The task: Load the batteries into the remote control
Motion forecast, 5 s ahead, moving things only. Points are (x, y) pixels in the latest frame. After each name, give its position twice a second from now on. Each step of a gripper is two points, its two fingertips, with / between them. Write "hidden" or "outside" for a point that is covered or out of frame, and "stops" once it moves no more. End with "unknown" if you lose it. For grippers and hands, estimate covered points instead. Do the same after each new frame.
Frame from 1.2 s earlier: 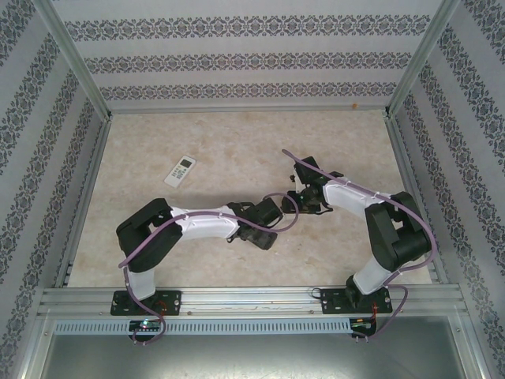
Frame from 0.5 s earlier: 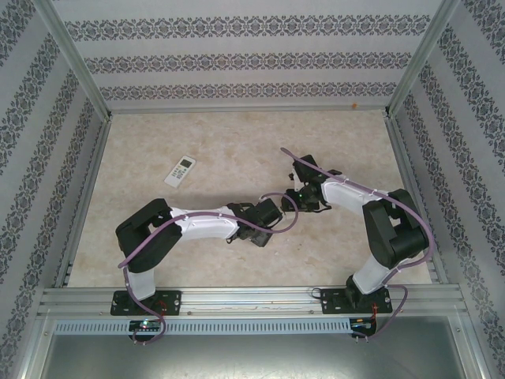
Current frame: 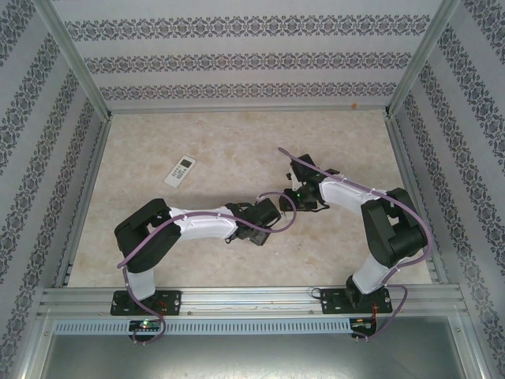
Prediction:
white remote control: (264, 220) (264, 220) (264, 220) (264, 220) (264, 220) (264, 220) (264, 220) (260, 219) (248, 216) (229, 216) (204, 192)
robot's left gripper: (247, 223)/(261, 233) (246, 223)/(260, 232) (246, 223)/(260, 232) (246, 223)/(260, 231) (246, 223)/(260, 232) (236, 219)/(252, 227) (207, 206)/(230, 202) (208, 213)/(225, 202) (213, 215)/(226, 202) (220, 209)/(221, 208) (198, 176)/(201, 176)
robot's right gripper: (284, 207)/(294, 207) (282, 207)/(293, 207) (287, 206)/(297, 207) (286, 209)/(295, 210) (284, 210)/(290, 210) (279, 220)/(289, 222) (260, 218)/(282, 204) (260, 223)/(270, 214) (242, 220)/(251, 214) (221, 219)/(230, 217) (233, 206)/(251, 204)

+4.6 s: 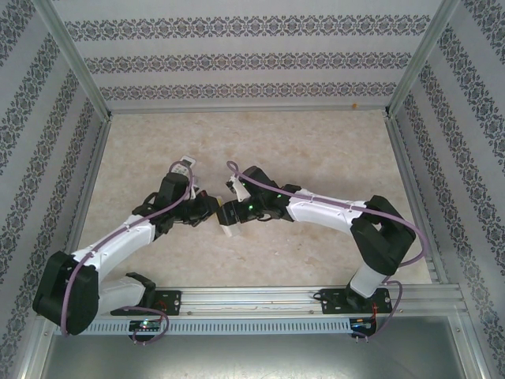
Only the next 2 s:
white remote control: (226, 216) (198, 186) hidden hidden (198, 179)
robot's left gripper: (219, 207)/(220, 207) (198, 174)/(201, 174) (201, 173)/(203, 174) (204, 172)/(217, 180) (167, 178)/(197, 181)
robot's right gripper: (218, 219)/(231, 216) (238, 211)/(257, 208) (254, 212)/(274, 210) (273, 205)/(294, 205) (334, 189)/(362, 194)

